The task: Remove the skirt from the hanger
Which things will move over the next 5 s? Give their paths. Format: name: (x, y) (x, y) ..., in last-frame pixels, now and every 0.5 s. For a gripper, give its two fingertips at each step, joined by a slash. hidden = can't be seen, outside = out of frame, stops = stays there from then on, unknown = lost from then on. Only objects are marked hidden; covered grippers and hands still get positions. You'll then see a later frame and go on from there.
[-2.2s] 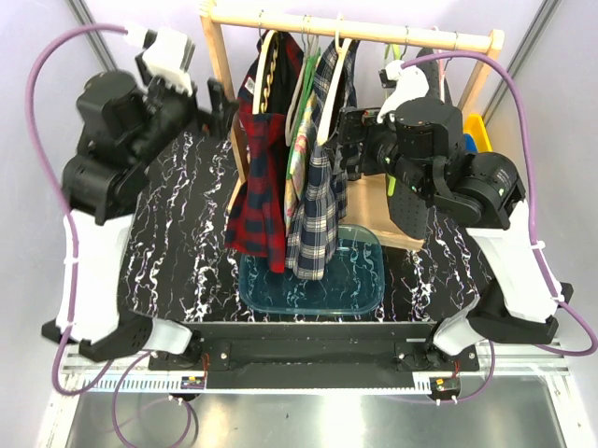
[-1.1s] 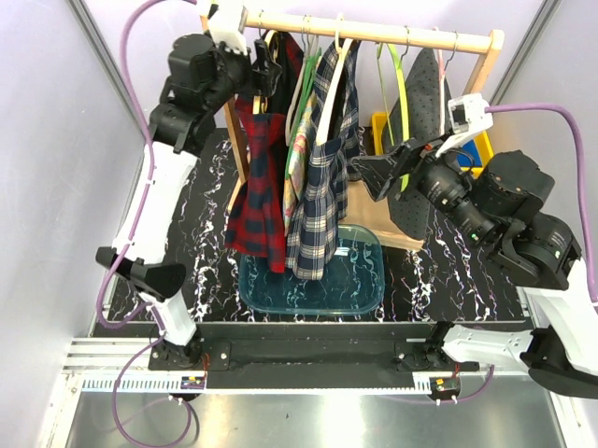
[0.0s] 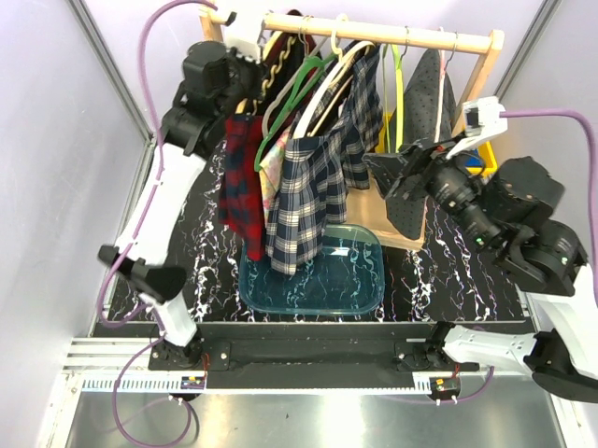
red plaid skirt: (254, 151) (230, 168) (207, 216) (200, 253) (243, 235) (269, 239) (284, 245) (294, 256) (302, 247) (310, 228) (339, 239)
yellow hanger with wavy bar: (264, 69) (230, 88) (202, 152) (217, 204) (227, 185) (253, 182) (271, 184) (277, 180) (278, 167) (251, 153) (180, 132)
pastel floral skirt: (278, 163) (282, 166) (294, 157) (295, 130) (290, 123) (287, 126) (294, 126) stops
dark green hanger: (292, 103) (295, 106) (303, 98) (310, 101) stops
grey hanger: (293, 84) (293, 86) (301, 82) (304, 84) stops
robot's left gripper: (259, 65)/(263, 66) (220, 83)/(224, 84) (181, 155)/(186, 158) (178, 198)/(181, 203) (170, 170)/(174, 177) (201, 161)/(204, 168) (212, 154)/(214, 161) (229, 145)/(229, 153) (235, 127)/(234, 134) (235, 125)/(235, 131) (200, 82)/(202, 87)
robot's right gripper: (365, 155)/(399, 146) (344, 158)/(380, 147) (326, 159)/(365, 146) (331, 178)/(366, 152) (349, 170)/(387, 140) (442, 180)/(486, 143) (391, 192)/(428, 149) (402, 240)/(419, 184) (405, 260)/(414, 204) (404, 223)/(404, 223) (447, 218)/(447, 218)

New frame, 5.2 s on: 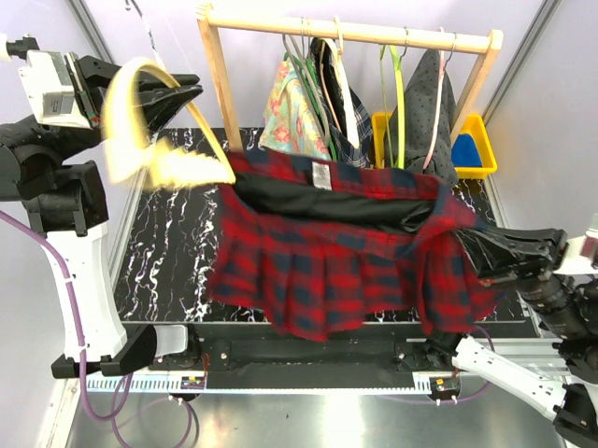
red plaid skirt: (348, 243) (354, 250) (331, 224) (326, 221) (332, 235) (335, 264) (335, 275) (335, 285) stops
yellow hanger with wavy bar: (159, 126) (153, 104) (139, 103) (156, 171) (183, 255) (183, 263) stops
pastel floral skirt: (295, 126) (296, 127) (298, 130) (296, 130) (294, 129) (296, 129) (298, 136) (301, 143) (301, 151) (303, 145) (284, 145)
dark green hanger: (313, 101) (312, 100) (309, 99) (307, 98) (308, 99) (311, 101) (312, 102) (312, 103) (317, 103) (307, 98) (286, 98)
grey hanger: (306, 82) (306, 82) (306, 80) (306, 79) (305, 80) (306, 82) (306, 82) (307, 82) (315, 82) (300, 71) (289, 74)
robot's left gripper: (196, 77)/(197, 81) (189, 47)/(190, 50) (123, 70)/(124, 71) (137, 222)/(138, 222) (147, 273)/(159, 273) (108, 218)/(145, 219) (163, 95)/(204, 116) (264, 77)/(299, 100) (294, 56)/(334, 80) (312, 77)/(347, 98) (257, 76)/(296, 96)
robot's right gripper: (451, 216)/(451, 216) (316, 160)/(316, 160) (355, 113)/(355, 113) (336, 137)/(336, 137) (336, 152)/(336, 152) (324, 206)/(324, 206) (312, 280)/(327, 256) (328, 241)/(354, 214) (339, 248)/(365, 224) (345, 244)/(372, 221) (345, 244)/(373, 222)

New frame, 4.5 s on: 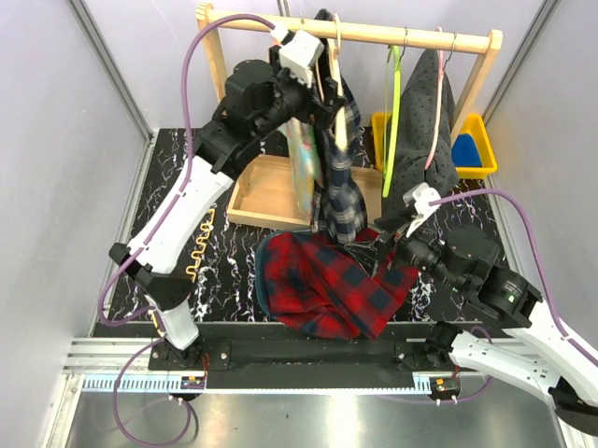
pastel floral skirt: (303, 145) (282, 145) (284, 142) (281, 142) (281, 144) (269, 152) (282, 145) (289, 142) (290, 142) (289, 139) (279, 148)
dark green hanger: (306, 98) (284, 98) (285, 98) (282, 96) (281, 95) (272, 99) (282, 101) (288, 101) (291, 101) (286, 96) (279, 99)
grey hanger: (299, 70) (288, 75) (288, 71) (289, 65) (290, 61) (281, 70) (285, 71) (284, 74) (287, 75) (284, 62) (280, 68)
robot's left gripper: (306, 78)/(341, 99) (254, 74)/(293, 95) (259, 82)/(296, 104) (263, 93)/(290, 108) (255, 90)/(289, 109) (233, 65)/(273, 87) (235, 54)/(279, 81) (279, 85)/(313, 111) (278, 56)/(314, 84) (286, 101)/(316, 118) (244, 87)/(278, 106)

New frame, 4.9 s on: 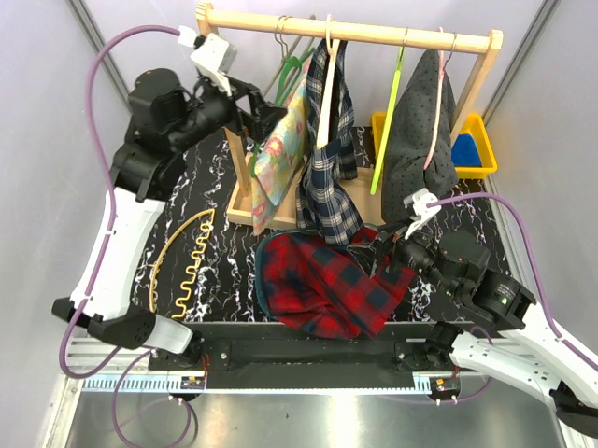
pastel floral skirt: (278, 149) (287, 140) stops
dark green hanger: (278, 99) (284, 99) (290, 100) (291, 100) (289, 99) stops
grey hanger: (280, 69) (281, 63) (281, 73) (283, 73) (285, 68) (284, 68) (284, 69) (283, 69) (282, 68) (278, 67) (251, 65)
robot's left gripper: (252, 88)/(285, 108) (235, 95)/(263, 107) (246, 96)/(265, 104) (249, 76)/(278, 88) (285, 90)/(301, 99) (273, 99)/(288, 108) (262, 97)/(281, 108) (266, 100)/(289, 115) (266, 107)/(278, 115) (251, 103)/(264, 110) (218, 98)/(226, 99)

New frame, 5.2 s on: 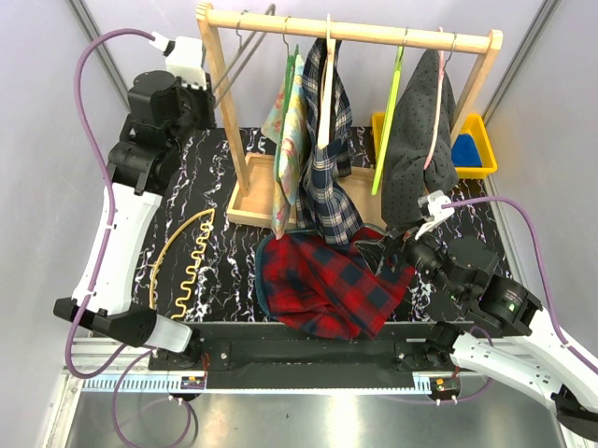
pastel floral skirt: (288, 140) (288, 140) (288, 140) (289, 140) (290, 140) (289, 140) (279, 142) (280, 141) (280, 138) (277, 129) (253, 132)
dark green hanger: (286, 99) (288, 99) (289, 99) (289, 99) (289, 99) (288, 98) (286, 95) (288, 93) (287, 90) (273, 82) (239, 103)
grey hanger: (237, 63) (237, 75) (242, 71) (249, 66) (226, 77) (234, 67) stops
robot's left gripper: (206, 97)/(214, 99) (184, 96)/(227, 101) (167, 43)/(220, 54) (265, 68)/(305, 88) (287, 89)/(298, 94) (278, 96)/(300, 105) (288, 101)/(288, 101) (279, 98)/(304, 110) (293, 105)/(293, 105) (280, 87)/(280, 88) (233, 120)/(234, 120)

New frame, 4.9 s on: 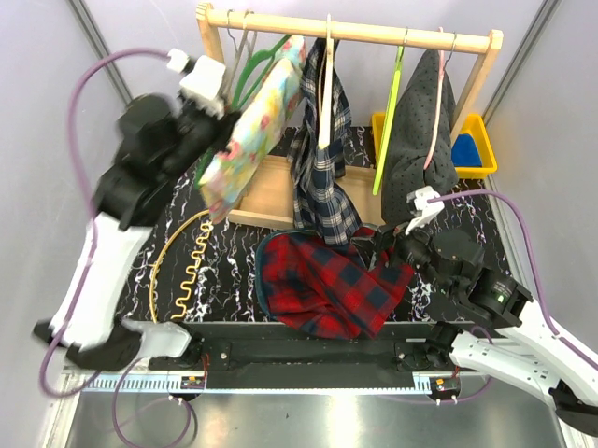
pastel floral skirt: (253, 129) (254, 163) (252, 154) (251, 154) (256, 149) (254, 140) (252, 138) (262, 147) (321, 152) (463, 224) (565, 285)
dark green hanger: (239, 101) (239, 119) (238, 116) (225, 110) (238, 114) (229, 103) (226, 103) (239, 107) (255, 112) (204, 87) (108, 51)
grey hanger: (239, 67) (235, 75) stops
robot's left gripper: (240, 111)/(240, 111) (210, 160)/(211, 160) (207, 148)/(207, 149) (176, 156)/(177, 157) (200, 153)/(200, 154) (188, 145)/(189, 146) (184, 145)/(184, 146) (200, 151)/(201, 152) (207, 152)/(208, 153) (195, 126)/(196, 126) (68, 107)/(69, 108)
robot's right gripper: (352, 239)/(383, 226) (338, 208)/(370, 190) (329, 187)/(357, 167) (300, 178)/(325, 153) (299, 148)/(318, 126) (307, 154)/(324, 133) (293, 149)/(306, 130) (301, 136)/(303, 130) (344, 145)/(344, 145) outside (472, 151)/(472, 151)

